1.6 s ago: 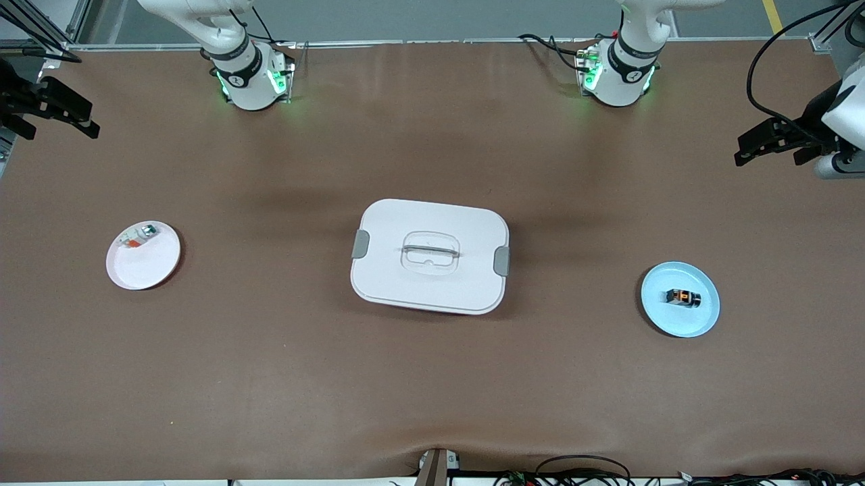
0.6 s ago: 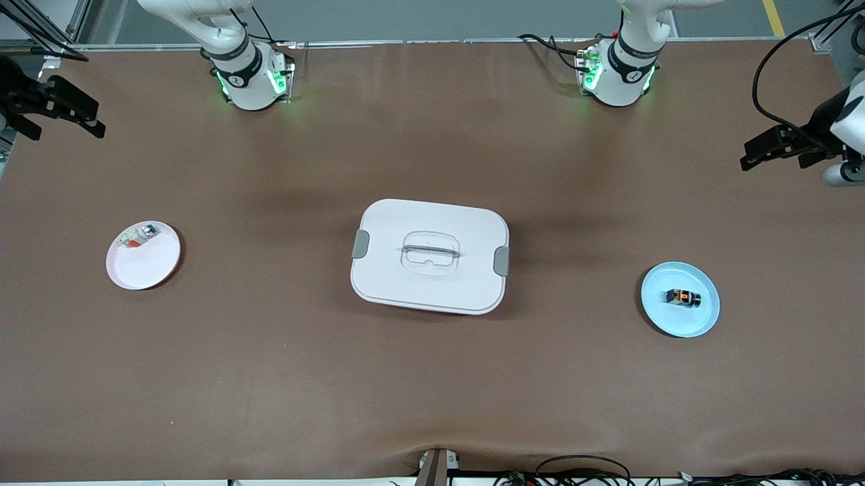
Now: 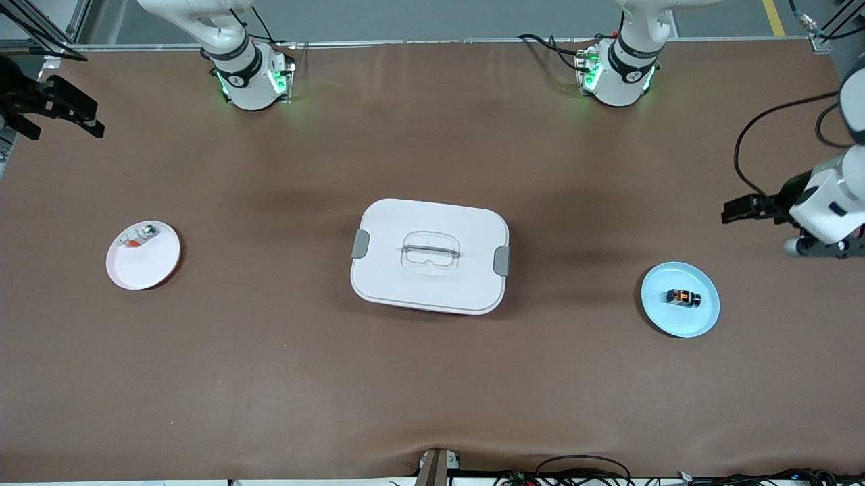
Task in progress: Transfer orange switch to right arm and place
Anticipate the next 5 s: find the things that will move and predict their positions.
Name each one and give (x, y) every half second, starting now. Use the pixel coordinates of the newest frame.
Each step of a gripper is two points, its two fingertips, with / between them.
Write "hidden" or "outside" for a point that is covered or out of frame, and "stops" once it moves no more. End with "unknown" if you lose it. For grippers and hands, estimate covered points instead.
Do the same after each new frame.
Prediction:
orange and black switch: (684, 297) (684, 297) (684, 297) (684, 297) (684, 297) (684, 297) (684, 297) (686, 295) (694, 287) (708, 249) (673, 203)
robot's left gripper: (726, 219)/(774, 219) (703, 260)/(745, 262) (682, 285)/(721, 291) (681, 292)/(719, 299) (672, 295)/(709, 302) (668, 294)/(704, 302) (668, 295)/(701, 301) (671, 296)/(698, 302) (684, 290)/(712, 294) (700, 254)/(730, 253) (680, 208)/(706, 203)

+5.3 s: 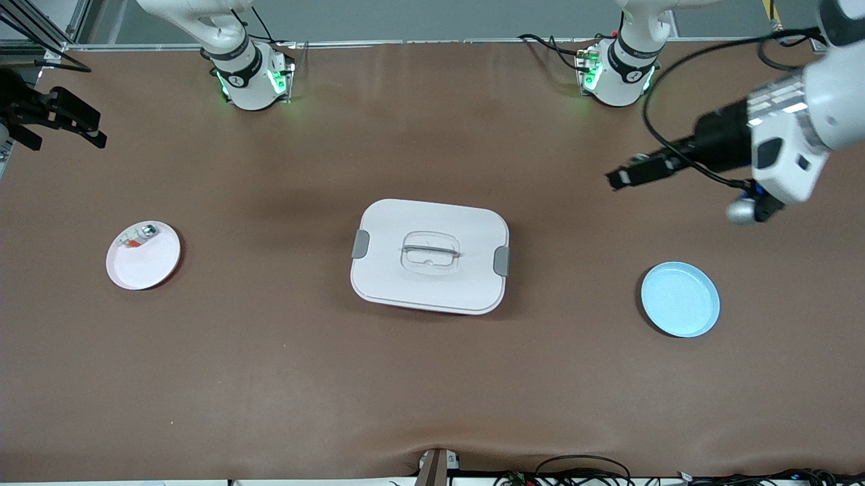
orange and black switch: (620, 177) (526, 146) (419, 135) (367, 151) (362, 164) stops
robot's left gripper: (613, 182)/(637, 168) (516, 160)/(530, 131) (408, 140)/(417, 106) (360, 162)/(367, 127) (357, 185)/(362, 149) stops
robot's right gripper: (44, 145)/(104, 143) (69, 202)/(122, 203) (116, 209)/(157, 205) (192, 184)/(226, 167) (257, 172)/(289, 150) (312, 172)/(346, 152) (327, 170)/(362, 155) (342, 164)/(380, 150) (337, 172)/(374, 161) (338, 174)/(377, 161) (357, 174)/(383, 165)

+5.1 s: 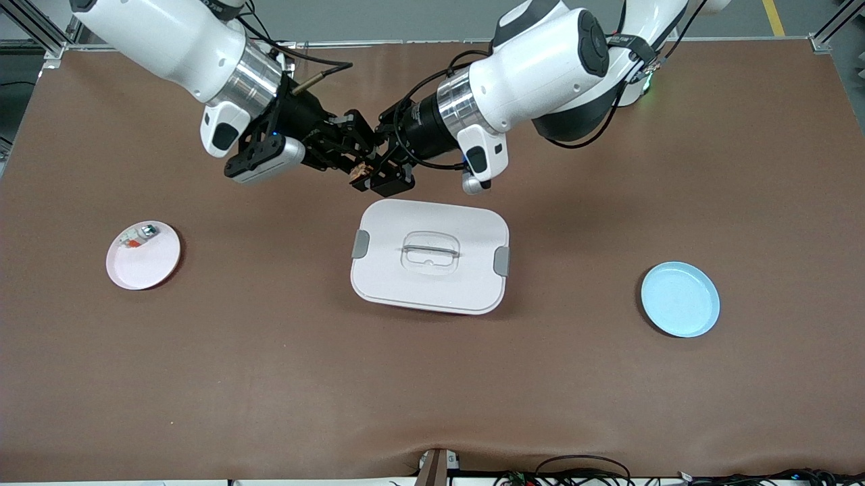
orange and black switch: (362, 170) (362, 170) (364, 171) (340, 188) (271, 214) (202, 237) (163, 251) (147, 259) stops
robot's left gripper: (357, 185)/(361, 150) (357, 186)/(362, 150) (360, 191)/(366, 144) (372, 204)/(375, 155) (406, 248)/(405, 200) (443, 281)/(441, 235) (496, 308)/(495, 265) (548, 315)/(568, 286) (603, 323)/(630, 303) (654, 311)/(691, 305) (728, 285)/(774, 284)
robot's right gripper: (361, 174)/(382, 167) (364, 174)/(382, 168) (363, 177)/(382, 170) (348, 187)/(367, 177) (258, 219)/(275, 205) (197, 244)/(210, 227) (151, 263)/(160, 246) (140, 269)/(148, 253) stops

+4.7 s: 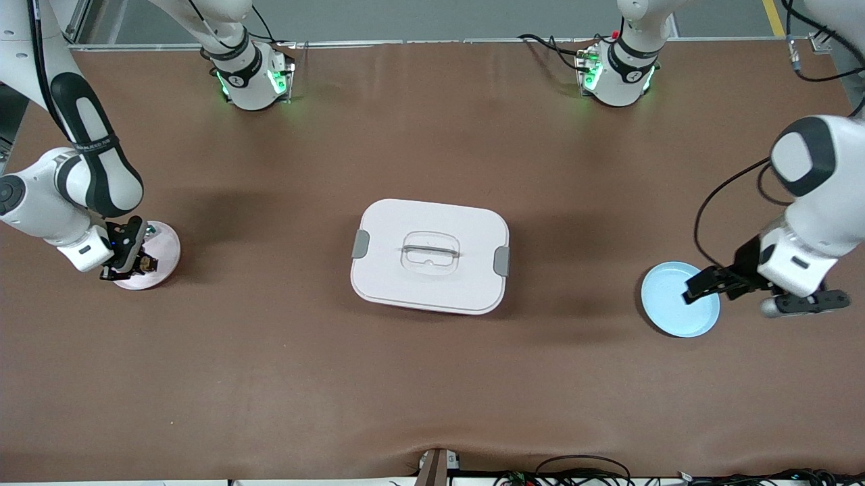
robot's left gripper: (687, 301)/(727, 297) (741, 266)/(789, 264) (788, 237)/(841, 233) (782, 233)/(839, 229) (775, 231)/(834, 229) (775, 211)/(835, 208) (777, 193)/(838, 190) (773, 194)/(833, 191) (771, 194)/(830, 190) stops
robot's right gripper: (141, 273)/(146, 258) (137, 271)/(142, 256) (142, 270)/(148, 256) (143, 272)/(149, 255) (118, 280)/(128, 244) (74, 281)/(93, 242) (55, 251)/(91, 220) (70, 218)/(117, 203) (39, 193)/(92, 190) (59, 183)/(109, 186) (56, 172)/(107, 175)

